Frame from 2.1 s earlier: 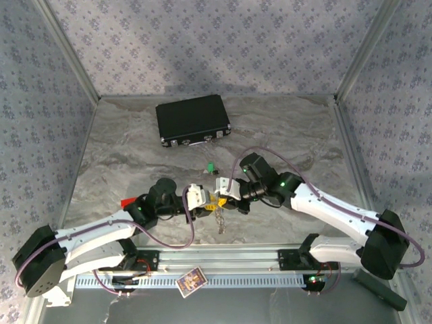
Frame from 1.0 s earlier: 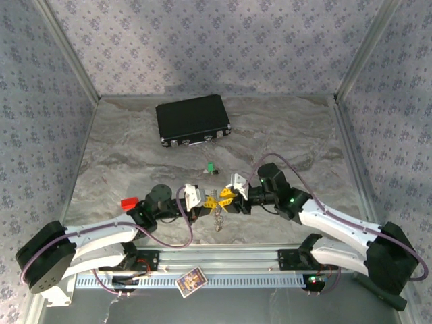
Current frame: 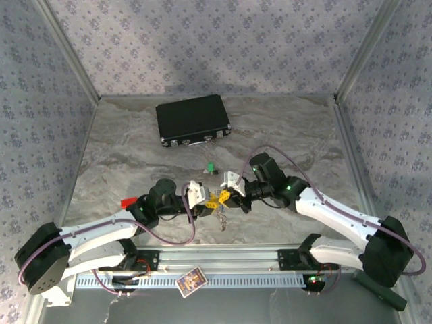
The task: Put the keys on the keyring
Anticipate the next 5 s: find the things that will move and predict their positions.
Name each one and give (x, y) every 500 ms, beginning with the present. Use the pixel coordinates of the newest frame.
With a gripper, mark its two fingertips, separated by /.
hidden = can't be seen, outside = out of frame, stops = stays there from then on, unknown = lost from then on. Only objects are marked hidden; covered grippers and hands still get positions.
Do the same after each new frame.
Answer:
robot's right gripper: (219, 200)/(219, 200) (220, 204)/(220, 201) (223, 202)/(224, 194) (221, 201)/(221, 200) (222, 198)/(222, 198) (223, 198)/(223, 198) (222, 200)/(222, 200) (225, 201)/(226, 194) (228, 201)/(229, 196) stops

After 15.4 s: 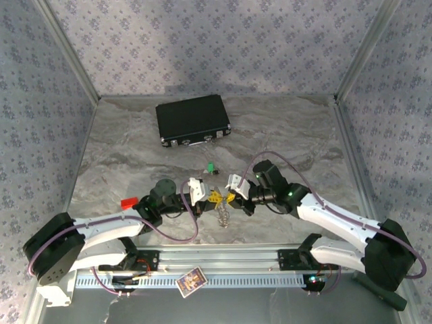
metal disc with keyrings: (221, 207) (223, 206) (225, 206) (219, 206) (200, 202) (196, 205) (207, 205) (213, 204) stops
blue-headed key: (225, 199) (225, 197) (226, 194) (220, 191) (198, 189) hidden hidden hidden hidden hidden hidden
robot's left gripper: (222, 199)/(222, 199) (222, 198)/(222, 198) (222, 192)/(223, 198) (207, 176)/(213, 186) (153, 152)/(169, 157) (147, 154)/(162, 155) (147, 157)/(162, 158) (153, 159)/(167, 160) (168, 167)/(180, 169) (177, 174)/(188, 174) (177, 175)/(187, 174)
robot's right gripper: (226, 200)/(226, 200) (229, 198)/(229, 198) (231, 195)/(231, 195) (227, 192)/(227, 191) (198, 189)/(198, 189) (221, 192)/(221, 192) (240, 197)/(240, 197) (240, 195)/(242, 188) (237, 202)/(243, 199) (232, 212)/(236, 211) (229, 210)/(234, 209)

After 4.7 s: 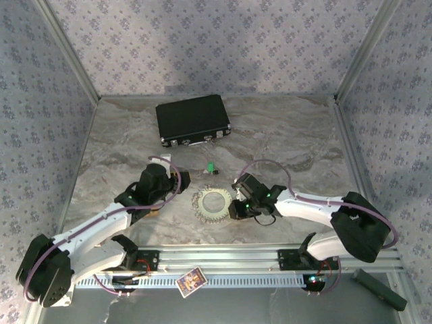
robot's left gripper: (177, 174)/(188, 174) (177, 174)/(187, 174) (176, 174)/(187, 174) (176, 174)/(187, 174) (176, 174)/(187, 174) (176, 173)/(187, 173) (176, 173)/(187, 173) (175, 173)/(186, 173) (172, 166)/(183, 168) (181, 169)/(189, 174) (204, 188)/(207, 195)
robot's right gripper: (231, 213)/(235, 213) (228, 209)/(233, 208) (230, 209)/(236, 208) (230, 209)/(235, 208) (229, 210)/(234, 209) (229, 211)/(233, 209) (226, 211)/(230, 211) (230, 210)/(230, 210) (225, 199)/(226, 199) (215, 186)/(215, 185) (212, 189)/(212, 189)

